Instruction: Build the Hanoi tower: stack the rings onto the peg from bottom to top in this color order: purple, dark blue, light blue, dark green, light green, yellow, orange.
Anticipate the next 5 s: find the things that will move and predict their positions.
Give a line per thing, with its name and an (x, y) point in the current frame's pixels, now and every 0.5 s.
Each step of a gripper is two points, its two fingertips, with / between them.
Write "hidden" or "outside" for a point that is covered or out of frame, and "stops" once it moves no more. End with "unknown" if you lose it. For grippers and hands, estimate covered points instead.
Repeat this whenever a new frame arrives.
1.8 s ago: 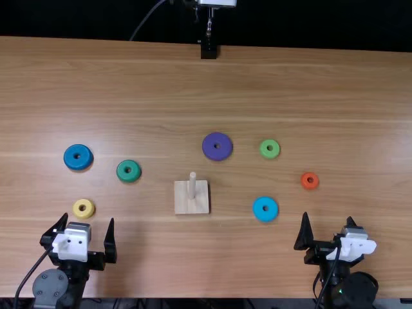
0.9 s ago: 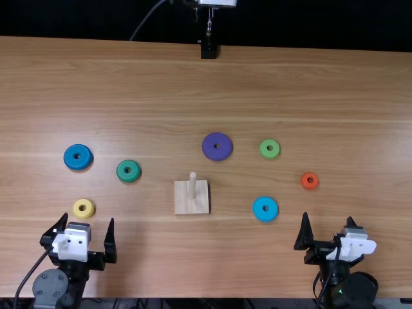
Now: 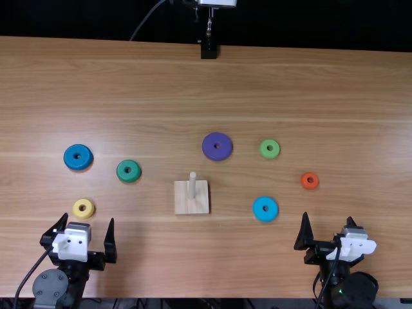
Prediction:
purple ring: (217, 146) (217, 146) (217, 146) (217, 146) (217, 146) (217, 146) (217, 146) (217, 146) (217, 146) (218, 147) (226, 153)
robot's right gripper: (305, 213)/(347, 217) (319, 211)/(366, 215) (285, 178)/(333, 168) (236, 150)/(277, 139) (217, 137)/(255, 134) (202, 142)/(237, 137) (197, 145)/(231, 140) (195, 145)/(229, 140) (196, 147)/(230, 142) (202, 146)/(229, 141) (209, 155)/(238, 149)

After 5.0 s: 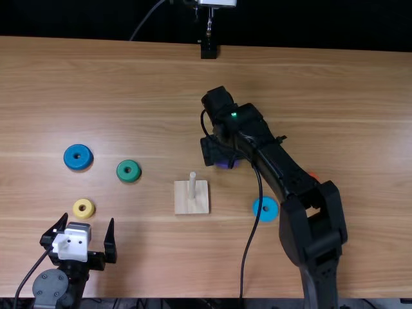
purple ring: (226, 153) (216, 159) (206, 165) (198, 170) (192, 175) (192, 176) (188, 174) (184, 173) (187, 176) (190, 179) (192, 191)
wooden base with peg: (192, 196) (192, 196) (192, 196) (192, 196) (192, 196) (192, 196) (188, 194) (185, 191) (188, 193) (191, 196) (192, 197)
robot's right gripper: (209, 155)/(238, 149) (203, 146)/(237, 136) (188, 168)/(223, 152) (181, 175)/(215, 158) (176, 180)/(210, 161) (176, 182)/(209, 164) (173, 183)/(206, 165) (165, 174)/(197, 157) (169, 179)/(201, 162) (173, 184)/(205, 166) (172, 186)/(207, 166)

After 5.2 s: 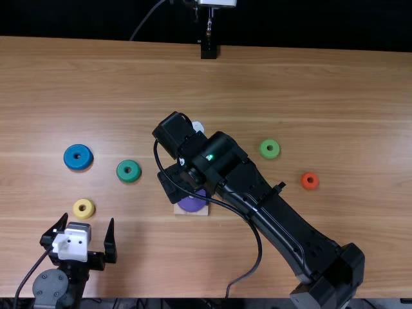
robot's left gripper: (70, 215)/(113, 220) (70, 215)/(113, 220) (70, 215)/(113, 220) (70, 215)/(113, 220) (70, 215)/(113, 220) (70, 215)/(113, 220) (70, 215)/(113, 220) (70, 215)/(113, 220) (70, 215)/(113, 220) (64, 216)/(108, 219) (48, 220)/(93, 217)
robot's right gripper: (171, 185)/(207, 165) (152, 158)/(191, 139) (218, 123)/(263, 114) (308, 141)/(355, 145) (320, 195)/(367, 201) (312, 208)/(355, 213) (308, 211)/(351, 216) stops

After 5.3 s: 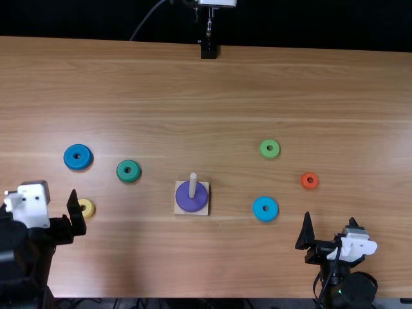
robot's left gripper: (25, 197)/(75, 191) (28, 181)/(74, 175) (54, 168)/(95, 166) (63, 159)/(101, 157) (65, 156)/(103, 154) (61, 145)/(99, 143) (55, 146)/(93, 143) (58, 152)/(95, 148) (58, 154)/(95, 150) (59, 157)/(96, 153) (60, 169)/(97, 165)

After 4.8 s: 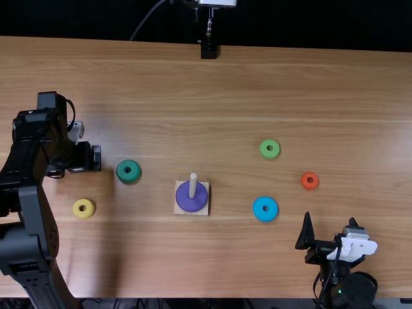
dark blue ring: (78, 157) (78, 157) (78, 157) (77, 157) (77, 158) (79, 160) (94, 159) (127, 158) (162, 165) (175, 172) (187, 175)
robot's left gripper: (60, 171)/(97, 167) (60, 165)/(97, 161) (59, 165)/(96, 161) (62, 157)/(91, 154) (64, 158)/(91, 156) (59, 159)/(88, 156) (79, 157)/(109, 158) (113, 152)/(144, 159) (148, 159)/(178, 168) (161, 166)/(192, 177) (173, 170)/(203, 181)

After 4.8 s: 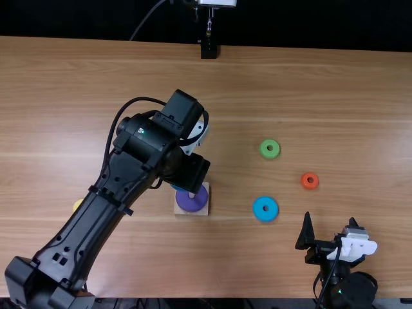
dark blue ring: (183, 175) (191, 174) (192, 182) (192, 190) (192, 194) stops
robot's left gripper: (170, 169)/(200, 180) (178, 167)/(207, 177) (179, 169)/(208, 179) (173, 171)/(209, 184) (170, 160)/(210, 173) (110, 115)/(156, 119) (59, 149)/(107, 147) (56, 202)/(103, 203) (63, 218)/(107, 220) stops

